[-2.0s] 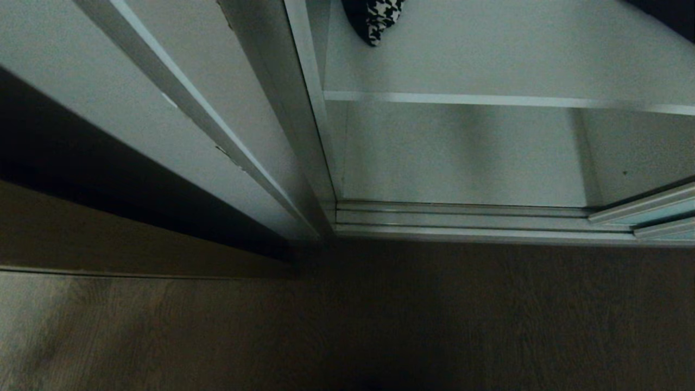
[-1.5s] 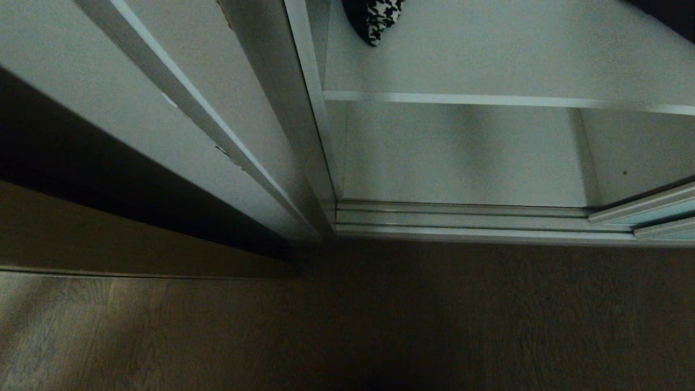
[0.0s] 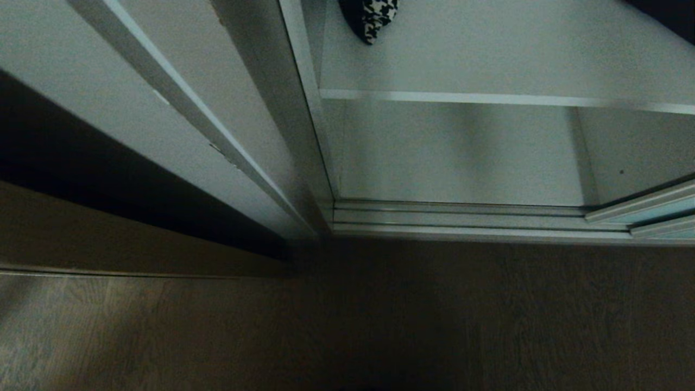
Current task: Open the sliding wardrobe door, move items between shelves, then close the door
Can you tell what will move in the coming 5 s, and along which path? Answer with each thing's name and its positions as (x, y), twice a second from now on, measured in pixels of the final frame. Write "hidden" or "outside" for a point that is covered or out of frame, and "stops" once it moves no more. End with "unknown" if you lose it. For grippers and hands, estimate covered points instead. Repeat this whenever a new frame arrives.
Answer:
frosted glass sliding wardrobe door: (668, 228) (656, 228) (644, 228) (634, 225) (632, 227) (632, 225) (632, 214) (632, 187) stops

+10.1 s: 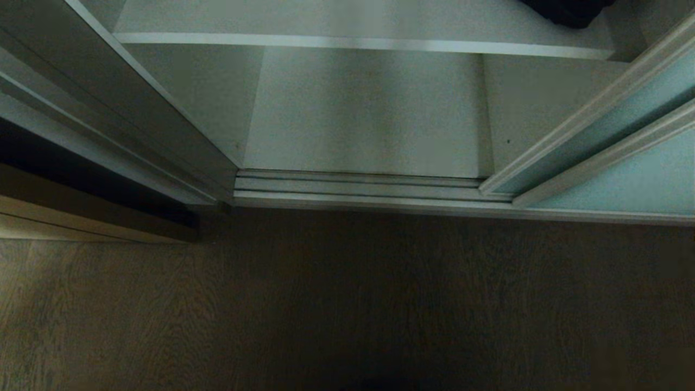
frosted glass sliding wardrobe door: (628, 174) (621, 163) (612, 150) (605, 138) (602, 134) (602, 133) (603, 135) (603, 135) (597, 129) (583, 122) (568, 115)

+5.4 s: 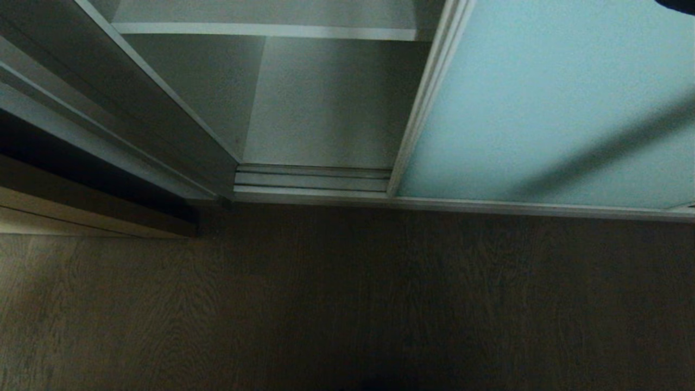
frosted glass sliding wardrobe door: (556, 109) (521, 104) (494, 99) (474, 96) (460, 95) (454, 95) stops

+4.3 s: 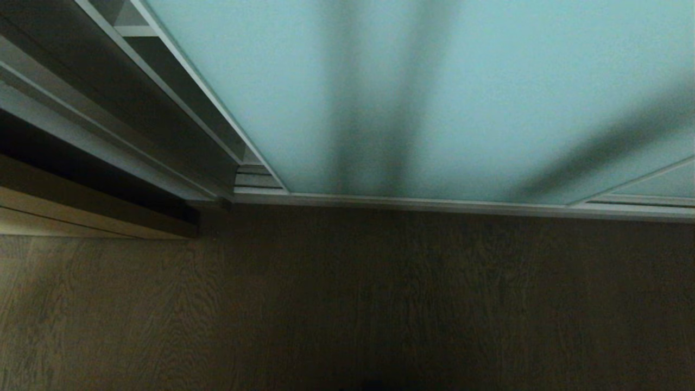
frosted glass sliding wardrobe door: (453, 95) (453, 95) (453, 95) (453, 95) (453, 95) (453, 95) (453, 95) (452, 94) (447, 93) (440, 93) (433, 92)

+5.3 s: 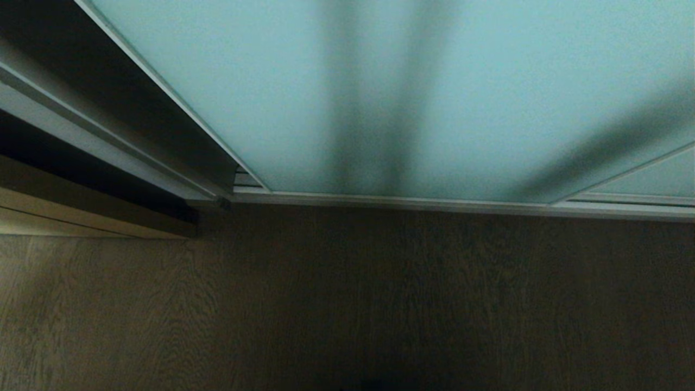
frosted glass sliding wardrobe door: (432, 92) (432, 92) (432, 92) (432, 92) (426, 91) (407, 89) (399, 88) stops

